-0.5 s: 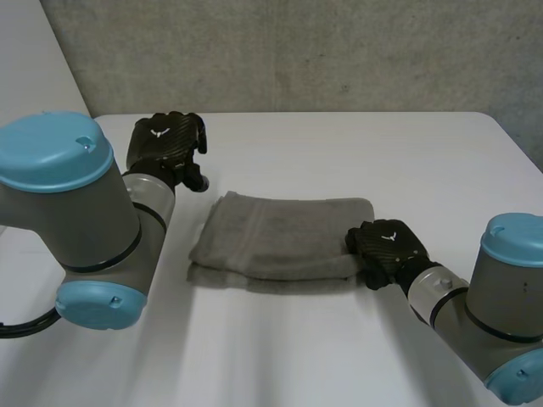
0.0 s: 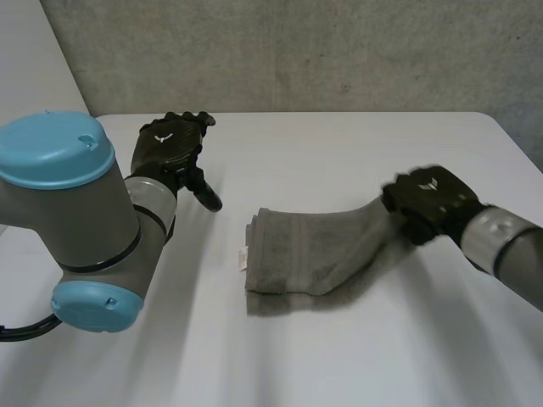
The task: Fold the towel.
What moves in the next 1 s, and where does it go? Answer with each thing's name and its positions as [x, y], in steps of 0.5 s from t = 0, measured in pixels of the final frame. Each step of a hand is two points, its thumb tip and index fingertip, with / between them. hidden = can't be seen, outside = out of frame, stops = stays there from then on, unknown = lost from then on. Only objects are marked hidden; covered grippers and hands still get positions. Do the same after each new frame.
gray towel: [319, 256] [294, 259] [294, 259]
left robot hand: [217, 207]/[212, 122] [207, 198]/[200, 112] [264, 275]/[276, 195]
right robot hand: [403, 231]/[387, 203] [284, 260]/[242, 208] [333, 291]/[306, 221]

